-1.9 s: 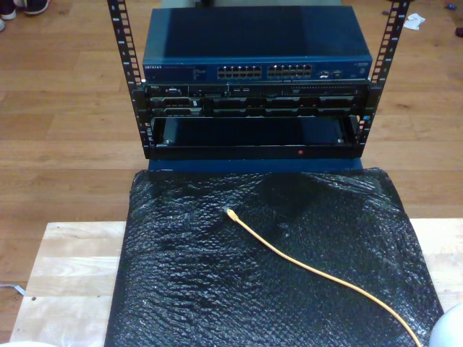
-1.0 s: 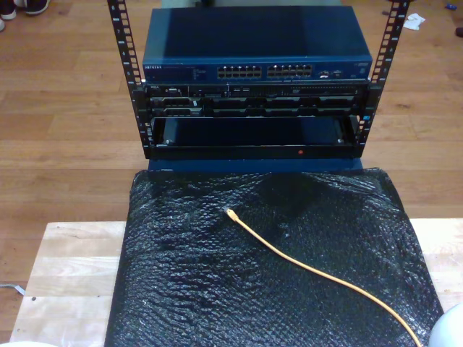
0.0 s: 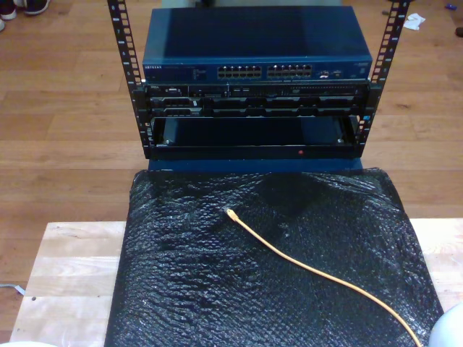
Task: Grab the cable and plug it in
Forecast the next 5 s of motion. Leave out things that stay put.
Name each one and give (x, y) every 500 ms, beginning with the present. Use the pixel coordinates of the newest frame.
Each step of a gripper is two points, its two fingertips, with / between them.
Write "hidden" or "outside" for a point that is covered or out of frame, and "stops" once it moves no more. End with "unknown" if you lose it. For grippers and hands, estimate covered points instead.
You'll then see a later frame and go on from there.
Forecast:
robot's left gripper: outside outside outside outside outside outside (18, 329)/outside (49, 313)/outside (67, 299)/outside (86, 289)/(73, 342) (101, 279)/(89, 331)

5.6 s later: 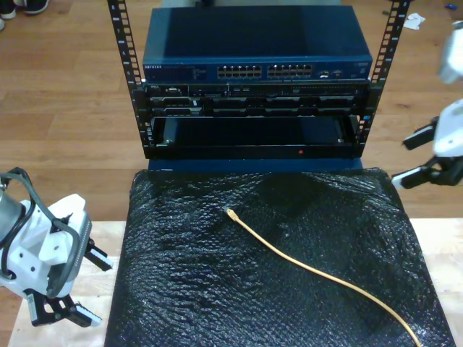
robot's left gripper: (106, 268)/(93, 318) (116, 261)/(105, 310) (115, 241)/(108, 286) (110, 232)/(105, 275) stops
robot's right gripper: (404, 185)/(414, 148) (357, 185)/(370, 149) (323, 213)/(341, 176) (281, 221)/(304, 188) (256, 226)/(286, 201) (231, 225)/(257, 202) (235, 222)/(254, 204) (235, 219)/(249, 205) (236, 218)/(244, 209) (236, 220)/(244, 211) (241, 218)/(245, 213)

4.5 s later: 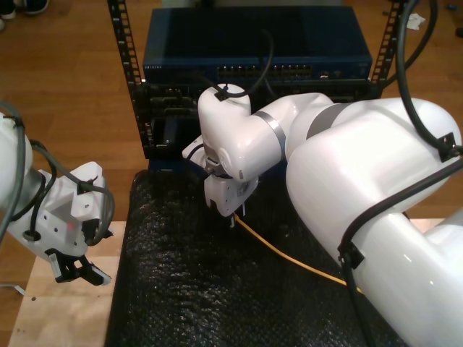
yellow ethernet cable: (326, 275) (330, 272) (336, 256) (343, 240) (344, 236) (357, 249) (358, 251) (359, 252) (356, 254) (352, 256) (352, 256)
robot's left gripper: (108, 235)/(105, 277) (108, 235)/(105, 277) (108, 235)/(105, 277) (112, 238)/(108, 281) (129, 229)/(127, 270) (166, 197)/(166, 238) (210, 169)/(213, 209) (231, 164)/(235, 204) (238, 169)/(240, 209) (250, 169)/(247, 211) (254, 176)/(252, 205)
robot's right gripper: (236, 220)/(244, 211) (241, 218)/(245, 213) (243, 204)/(246, 198) (244, 191)/(245, 185) (248, 183)/(249, 178) (272, 203)/(272, 197) (288, 202)/(287, 197) (291, 198)/(290, 192) (284, 200)/(282, 194) (278, 202)/(276, 196) (278, 202)/(276, 196)

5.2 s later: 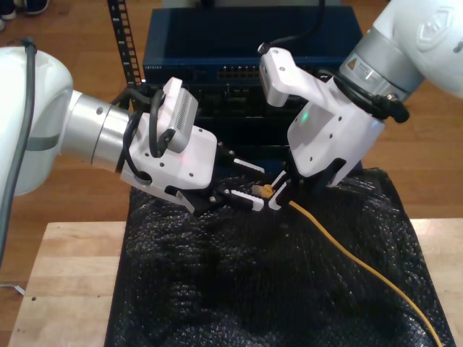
yellow ethernet cable: (352, 256) (352, 256) (352, 256) (352, 256) (351, 257) (346, 256) (340, 254) (339, 257) (338, 261) (333, 251) (329, 237)
robot's left gripper: (255, 177)/(254, 203) (257, 182)/(255, 204) (258, 186)/(257, 200) (258, 190)/(257, 196) (258, 191)/(258, 196) (252, 184)/(252, 188) (240, 180)/(240, 184) (244, 186)/(244, 189) (244, 191)/(243, 194) (232, 175)/(230, 177) (220, 163)/(217, 165)
robot's right gripper: (278, 202)/(277, 196) (278, 203)/(277, 196) (279, 202)/(277, 196) (278, 203)/(277, 196) (284, 207)/(278, 181) (293, 199)/(284, 154) (292, 186)/(283, 139) (303, 186)/(288, 135) (307, 163)/(293, 107) (310, 161)/(291, 99) (284, 144)/(269, 75)

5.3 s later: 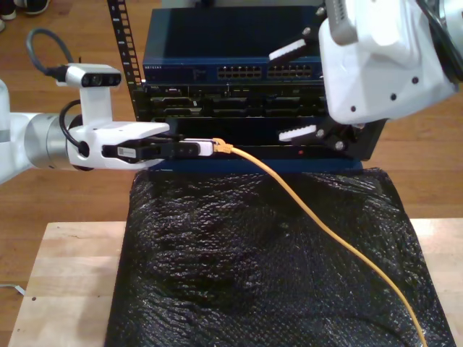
yellow ethernet cable: (327, 229) (325, 224) (321, 220) (317, 218) (314, 219) (314, 220) (314, 220) (318, 217) (323, 213) (327, 209) (326, 207)
robot's left gripper: (210, 153)/(207, 154) (202, 147)/(199, 147) (198, 139)/(194, 140) (192, 140)/(188, 140) (188, 139)/(183, 139) (189, 141)/(184, 141) (190, 141)/(184, 141) (188, 142)/(182, 142) (190, 143)/(184, 143) (192, 144)/(186, 144) (196, 144)/(176, 143)
robot's right gripper: (290, 134)/(280, 62) (251, 153)/(241, 80) (231, 165)/(220, 92) (227, 166)/(215, 93) (220, 160)/(211, 101) (214, 153)/(208, 111) (211, 148)/(207, 119) (210, 148)/(207, 120) (207, 147)/(205, 123) (204, 142)/(203, 131) (208, 139)/(208, 130)

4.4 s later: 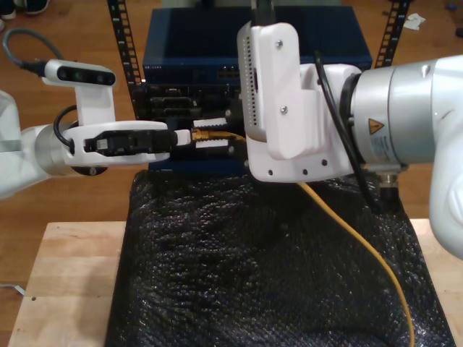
yellow ethernet cable: (327, 210) (326, 207) (326, 207) (333, 200) (361, 206) (389, 213) (395, 223) (396, 235) (397, 246) (398, 252) (399, 256)
robot's left gripper: (192, 144)/(186, 144) (193, 144)/(182, 144) (205, 143)/(159, 143) (205, 132)/(168, 134) (187, 123)/(163, 129) (166, 145)/(154, 161) (112, 177)/(100, 204) (25, 211)/(3, 253) outside outside outside
robot's right gripper: (205, 144)/(203, 129) (208, 139)/(208, 130) (206, 139)/(206, 129) (221, 123)/(221, 114) (272, 117)/(274, 109) (315, 135)/(317, 128) (326, 158)/(328, 152) (329, 184)/(330, 179) (332, 202)/(333, 197) (332, 213)/(333, 208) (334, 218)/(335, 213)

